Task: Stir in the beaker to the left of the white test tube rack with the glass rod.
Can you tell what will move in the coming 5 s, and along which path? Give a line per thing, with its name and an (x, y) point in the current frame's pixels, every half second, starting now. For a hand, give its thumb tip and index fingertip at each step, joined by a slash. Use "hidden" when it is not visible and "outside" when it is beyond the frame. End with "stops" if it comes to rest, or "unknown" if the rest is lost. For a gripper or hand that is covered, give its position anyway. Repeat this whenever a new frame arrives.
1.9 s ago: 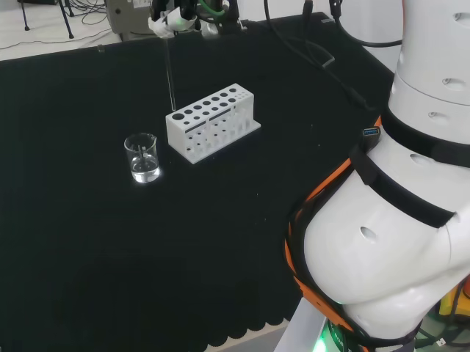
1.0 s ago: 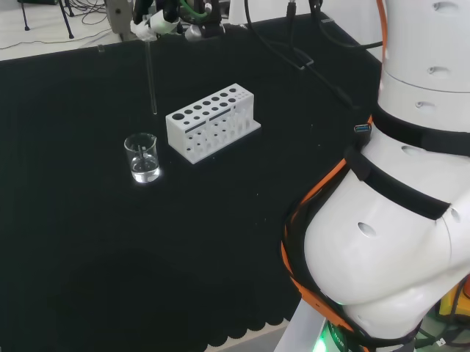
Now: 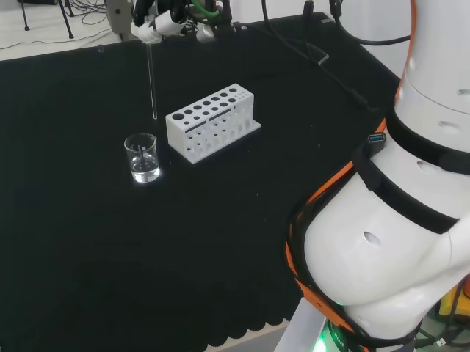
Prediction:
clear glass rod: (151, 73) (150, 71) (147, 76) (140, 84) (137, 89) (138, 96) (142, 104) (146, 115) (140, 123) stops
white and black robot hand: (151, 38)/(140, 34) (150, 35)/(139, 31) (148, 40)/(137, 36) (142, 47)/(130, 43) (140, 51)/(127, 48) (139, 59)/(127, 55) (142, 67)/(131, 65) (146, 80)/(134, 77) (139, 90)/(128, 87) (139, 87)/(128, 84) (142, 87)/(131, 84)

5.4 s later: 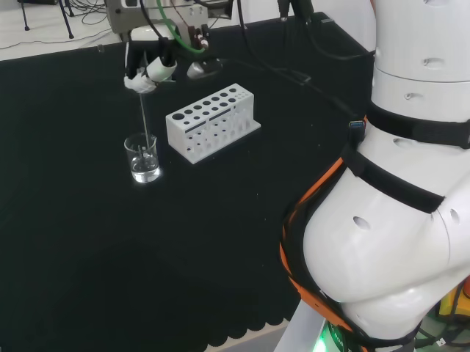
clear glass rod: (145, 120) (138, 119) (135, 117) (142, 119) (139, 122) (129, 119) (129, 115) (142, 115) (138, 121) (136, 119) (135, 113)
white and black robot hand: (145, 87)/(133, 84) (138, 84)/(126, 82) (136, 82)/(124, 79) (142, 85)/(130, 82) (138, 88)/(127, 86) (127, 84)/(115, 82) (128, 81)/(116, 78) (141, 81)/(130, 78) (138, 87)/(126, 84) (136, 85)/(124, 82) (136, 77)/(124, 74)

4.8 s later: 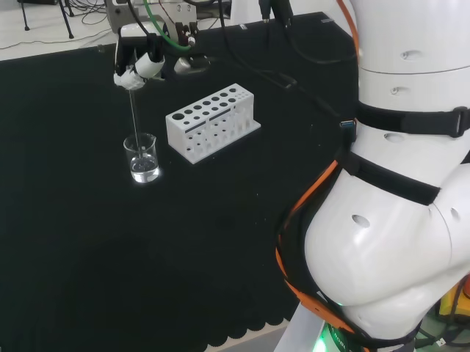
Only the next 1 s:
clear glass rod: (134, 118) (137, 105) (151, 117)
white and black robot hand: (134, 84)/(123, 81) (138, 68)/(126, 65) (154, 82)/(142, 79)

